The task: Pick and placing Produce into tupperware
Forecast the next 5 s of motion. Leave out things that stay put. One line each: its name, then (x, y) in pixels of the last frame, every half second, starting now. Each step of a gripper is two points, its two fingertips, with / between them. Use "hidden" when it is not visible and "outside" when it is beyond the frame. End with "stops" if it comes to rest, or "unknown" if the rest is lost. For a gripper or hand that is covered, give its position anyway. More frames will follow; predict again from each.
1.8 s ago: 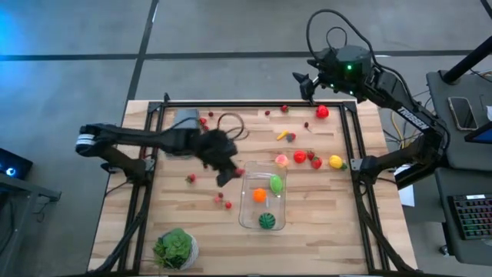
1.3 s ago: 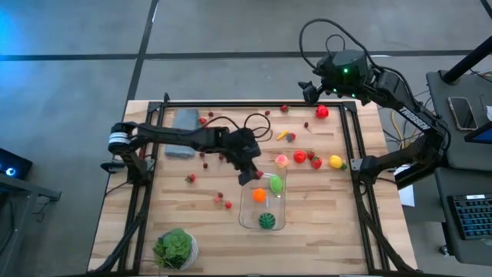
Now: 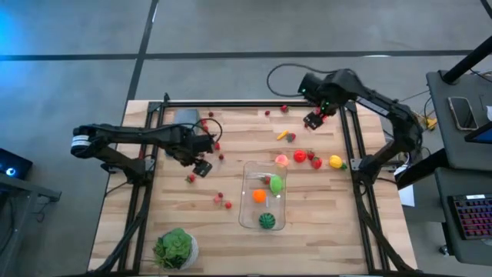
yellow toy pineapple: (337, 162) (337, 162) (337, 162) (337, 162) (337, 162) (337, 162) (334, 164) (301, 156) (271, 175) (262, 178) (252, 181)
toy orange: (259, 195) (259, 195) (259, 195) (259, 195) (259, 195) (259, 195) (259, 195) (259, 195) (259, 195) (256, 202) (253, 208)
robot's left gripper: (190, 162)/(200, 169) (186, 166)/(193, 175) (189, 161)/(195, 171) (188, 161)/(195, 170) (188, 161)/(195, 170) (188, 161)/(195, 171) (188, 161)/(195, 171) (188, 160)/(195, 170) (196, 157)/(198, 168) stops
robot's right gripper: (318, 122)/(330, 111) (324, 148)/(334, 136) (337, 164)/(346, 152) (332, 167)/(343, 156) (330, 168)/(340, 158) (331, 167)/(340, 159) (327, 168)/(335, 162) (292, 156)/(298, 152) (265, 175)/(271, 168) (256, 166)/(267, 155) (296, 123)/(312, 117)

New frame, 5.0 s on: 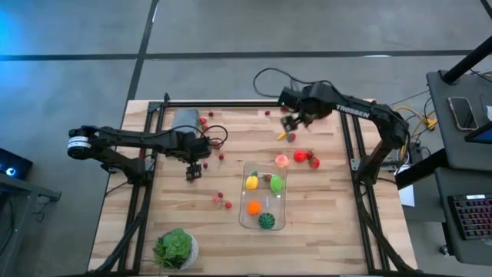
potted green succulent: (176, 249) (176, 249) (176, 249) (176, 249) (176, 249) (176, 249) (176, 249) (176, 248) (175, 241) (171, 235) (171, 234)
robot's left gripper: (197, 153)/(199, 165) (196, 153)/(200, 164) (203, 134)/(211, 140) (197, 113)/(208, 116) (196, 123)/(206, 129) (167, 109)/(178, 115) (184, 140)/(195, 143) (192, 131)/(203, 132) (188, 119)/(199, 120) (186, 116)/(197, 117) (196, 115)/(207, 117)
robot's right gripper: (296, 123)/(312, 117) (312, 111)/(327, 106) (308, 110)/(323, 104) (308, 109)/(322, 104) (308, 109)/(322, 103) (307, 109)/(321, 102) (306, 108)/(320, 101) stops

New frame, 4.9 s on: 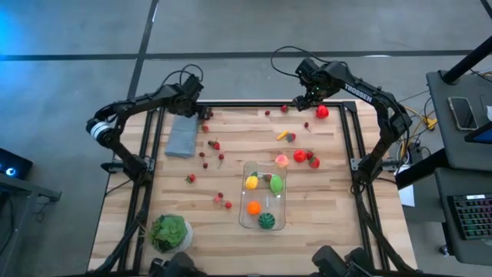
red strawberry: (201, 120) (201, 120) hidden hidden hidden (251, 170) (262, 185) (272, 199) stops
robot's left gripper: (192, 114)/(203, 116) (198, 118)/(208, 121) (199, 119)/(205, 120) (204, 118)/(209, 119) (232, 137)/(235, 141) (251, 168)/(253, 172) (254, 172)/(260, 181) (246, 155)/(254, 164) (238, 146)/(248, 155) (235, 146)/(245, 155) (233, 147)/(243, 155)
robot's right gripper: (305, 106)/(318, 99) (305, 106)/(318, 99) (304, 106)/(318, 99) (305, 106)/(318, 99) (301, 109)/(314, 102) (296, 112)/(308, 104) (303, 118)/(316, 108) (317, 110)/(332, 104) (316, 115)/(329, 109) (316, 116)/(329, 109) (317, 118)/(327, 113)

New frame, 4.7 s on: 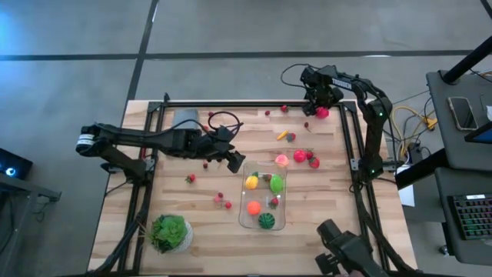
red toy pomegranate: (322, 112) (324, 115) hidden hidden (265, 179) stops
robot's left gripper: (235, 146)/(244, 155) (233, 147)/(243, 155) (230, 148)/(240, 157) (220, 151)/(230, 160) (207, 160)/(218, 168) (211, 167)/(222, 176) (211, 167)/(222, 176) (212, 165)/(223, 174) (199, 145)/(212, 149) (198, 124)/(211, 127) (203, 128)/(213, 133)
robot's right gripper: (316, 116)/(327, 110) (318, 118)/(328, 113) (295, 127)/(304, 123) (278, 169)/(287, 159) (278, 163)/(291, 152) (310, 155)/(324, 146) (310, 167)/(322, 159) (310, 168)/(321, 159) (302, 162)/(313, 153) (297, 148)/(308, 138) (294, 140)/(305, 130)

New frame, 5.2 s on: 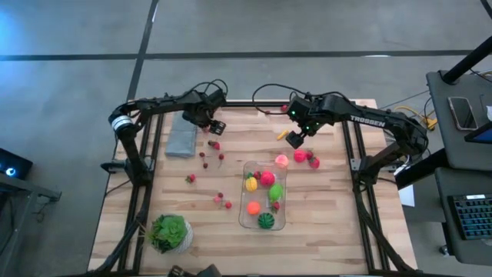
small dark red berry: (205, 130) (204, 131) (204, 132) (203, 133) (203, 133) hidden (253, 165) hidden (265, 197) stops
robot's left gripper: (203, 124)/(211, 129) (202, 127)/(210, 130) (202, 126)/(210, 130) (200, 130)/(208, 134) (201, 132)/(206, 134) (226, 136)/(229, 139) (255, 167)/(256, 171) (257, 172)/(261, 181) (218, 130)/(229, 134) (213, 117)/(224, 120) (215, 108)/(226, 111)
robot's right gripper: (294, 140)/(305, 130) (294, 140)/(305, 130) (295, 141)/(305, 131) (294, 141)/(305, 130) (295, 141)/(305, 131) (295, 141)/(306, 131) (294, 140)/(306, 132) (290, 139)/(302, 131) (287, 121)/(300, 114) (298, 113)/(310, 106) (300, 130)/(313, 125)

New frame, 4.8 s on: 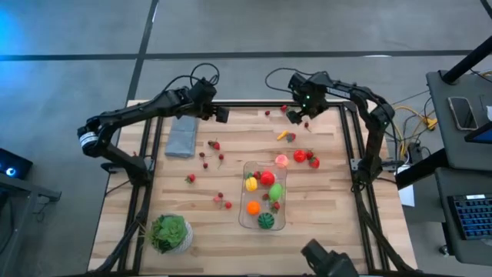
dark red cherry: (306, 125) (306, 125) (306, 125) (306, 125) (306, 125) hidden hidden (280, 182) stops
robot's left gripper: (214, 112)/(225, 114) (217, 109)/(227, 112) (218, 109)/(228, 114) (218, 110)/(228, 114) (218, 110)/(228, 114) (218, 109)/(228, 115) (219, 108)/(227, 116) (219, 109)/(226, 118) (217, 115)/(224, 124) (212, 112)/(221, 117) (208, 114)/(219, 117)
robot's right gripper: (298, 125)/(310, 120) (299, 127)/(311, 124) (302, 126)/(311, 125) (303, 127)/(310, 126) (304, 126)/(307, 126) (294, 127)/(296, 126) (280, 155)/(283, 153) (281, 165)/(288, 161) (310, 167)/(319, 164) (312, 158)/(321, 155) (307, 138)/(316, 135)

